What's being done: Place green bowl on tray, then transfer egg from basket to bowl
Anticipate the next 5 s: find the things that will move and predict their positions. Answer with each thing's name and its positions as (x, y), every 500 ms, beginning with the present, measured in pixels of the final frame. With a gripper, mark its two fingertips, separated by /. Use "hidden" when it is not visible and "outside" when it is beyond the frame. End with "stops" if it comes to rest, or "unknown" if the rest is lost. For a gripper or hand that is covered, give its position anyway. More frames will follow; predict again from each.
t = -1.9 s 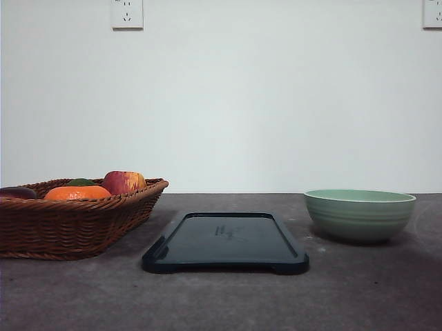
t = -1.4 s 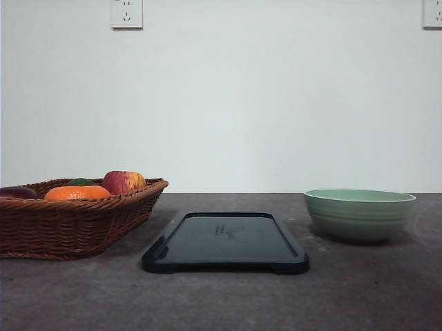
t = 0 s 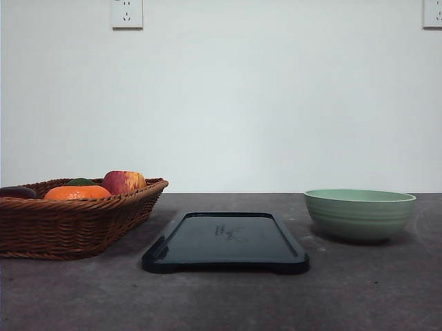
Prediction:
green bowl: (360, 216) (360, 216) (360, 216) (356, 210) (336, 184) (316, 157) (256, 143) (233, 179) (228, 203) (226, 211) (224, 212)
robot's left gripper: outside outside outside/(1, 57) outside/(1, 57) outside/(5, 52) stops
robot's right gripper: outside (436, 87)/outside (407, 129)/(436, 138) (394, 185)/(421, 192) (406, 213)/(406, 213) (385, 176)/(385, 176) (292, 122)/(292, 122) (268, 170)/(268, 170) (264, 196)/(264, 196) (258, 205)/(267, 207) (255, 161)/(267, 164)

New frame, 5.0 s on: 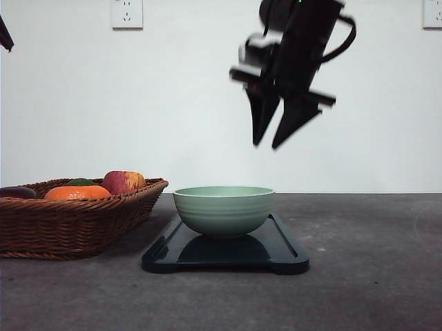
brown egg: hidden hidden hidden hidden hidden hidden hidden hidden hidden (88, 157) (150, 112)
robot's left gripper: outside/(4, 54) outside/(4, 54) outside/(15, 52) (29, 76)/(61, 65) (61, 155)/(91, 150) (72, 196)/(100, 193) (73, 212)/(102, 209) (80, 215)/(94, 213) (81, 214)/(91, 213) (84, 151)/(93, 149) (144, 103)/(153, 99)
robot's right gripper: (254, 153)/(267, 156) (295, 118)/(309, 122) (395, 83)/(412, 88) (408, 67)/(425, 72) stops

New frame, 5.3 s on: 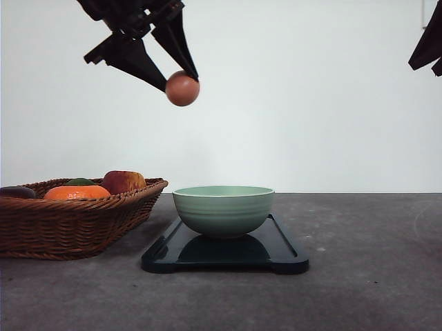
brown egg: (182, 88) (215, 131) (220, 185) hidden hidden hidden hidden hidden hidden hidden hidden
robot's left gripper: (183, 88)/(191, 83) (217, 128)/(225, 124) (222, 190)/(231, 187) (232, 210)/(241, 207) (228, 218)/(249, 213) (225, 177)/(254, 167) (194, 68)/(220, 53) (52, 101)/(85, 91) outside outside outside
robot's right gripper: (409, 68)/(426, 73) (409, 68)/(426, 73) (409, 68)/(426, 73) (409, 68)/(426, 73) (411, 71)/(428, 76) (411, 71)/(428, 76) (412, 73)/(429, 78) (412, 73)/(429, 78) (414, 76)/(431, 81) (422, 78)/(423, 78) (422, 78)/(423, 78)

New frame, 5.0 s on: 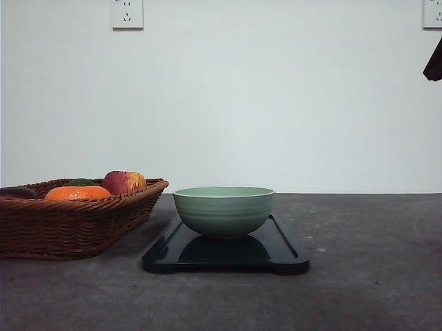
robot's right gripper: (422, 78)/(423, 78) (422, 78)/(423, 78) (422, 78)/(423, 78) (422, 78)/(423, 78) outside outside outside stops

